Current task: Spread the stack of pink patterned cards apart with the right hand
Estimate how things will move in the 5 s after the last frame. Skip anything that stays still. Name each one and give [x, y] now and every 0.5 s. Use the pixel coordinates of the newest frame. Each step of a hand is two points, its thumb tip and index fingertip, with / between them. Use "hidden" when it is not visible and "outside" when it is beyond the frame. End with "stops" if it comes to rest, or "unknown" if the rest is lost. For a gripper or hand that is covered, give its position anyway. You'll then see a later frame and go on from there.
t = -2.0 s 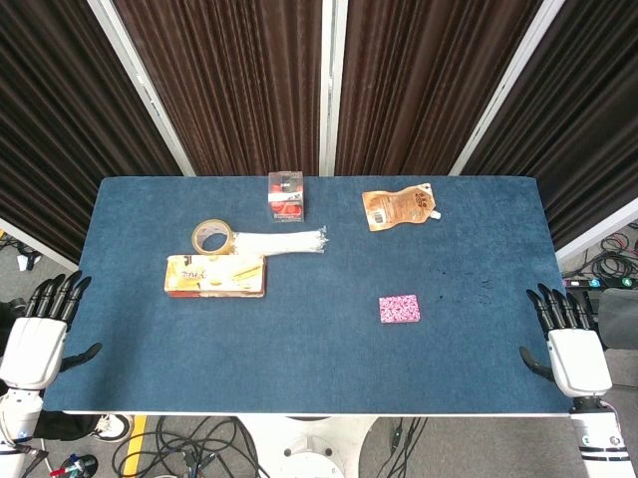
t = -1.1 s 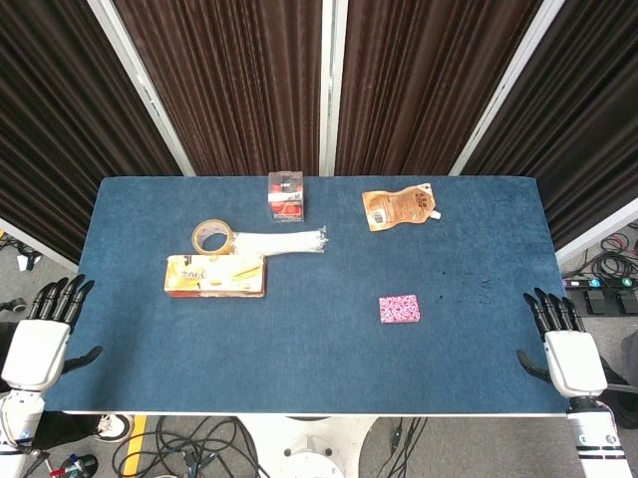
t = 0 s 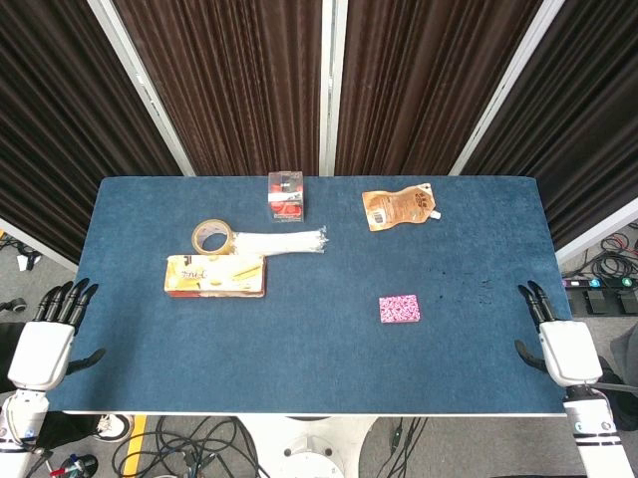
pink patterned cards: [400, 308] [400, 308] [400, 308] [400, 308] [400, 308] [400, 308] [400, 308] [400, 308] [399, 303] [374, 292] [353, 294]
left robot hand: [104, 351]/[98, 285] [106, 352]/[100, 286] [102, 353]/[95, 287] [97, 353]/[89, 287] [95, 354]/[86, 287] [94, 354]/[85, 288] [92, 354]/[83, 287] [93, 353]/[83, 287] [93, 353]/[83, 287] [89, 353]/[78, 286] [83, 353]/[71, 285]
right robot hand: [516, 342]/[519, 287] [476, 329]/[468, 290] [438, 324]/[427, 284] [414, 325]/[402, 286] [406, 325]/[393, 288] [403, 324]/[390, 289] [400, 323]/[389, 292] [400, 323]/[389, 293] [399, 317]/[388, 287] [377, 307]/[363, 277] [355, 308]/[341, 278]

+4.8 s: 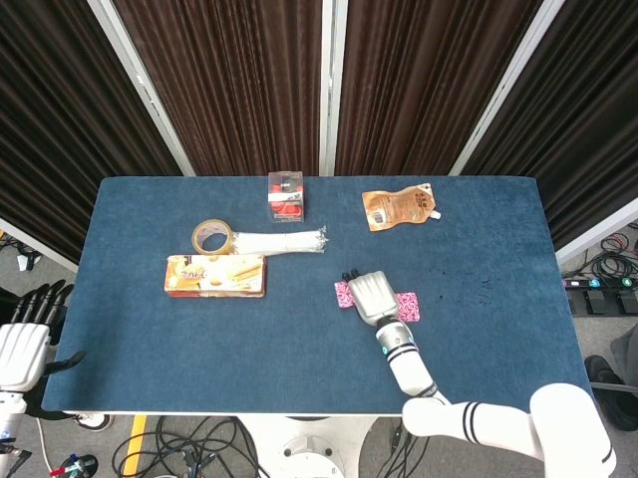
pink patterned cards: [400, 308] [400, 308] [400, 308] [400, 308] [400, 308] [400, 308] [400, 309] [400, 310] [399, 308] [401, 303] [415, 283]
right robot hand: [358, 307]/[344, 277] [352, 310]/[336, 280] [351, 311]/[333, 278] [367, 310]/[347, 268] [402, 321]/[387, 279] [401, 322]/[387, 285] [400, 322]/[387, 288] [400, 323]/[388, 291] [400, 320]/[388, 289] [402, 316]/[390, 284] [415, 296]/[406, 264]

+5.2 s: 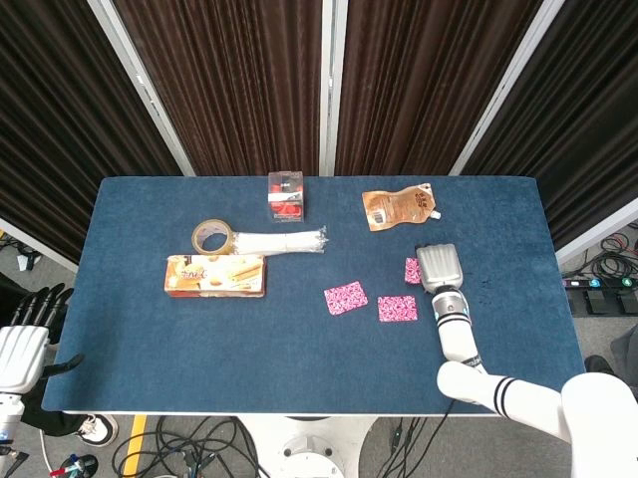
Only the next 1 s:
right robot hand: [424, 285]/[417, 252] [423, 288]/[415, 255] [418, 292]/[403, 237]

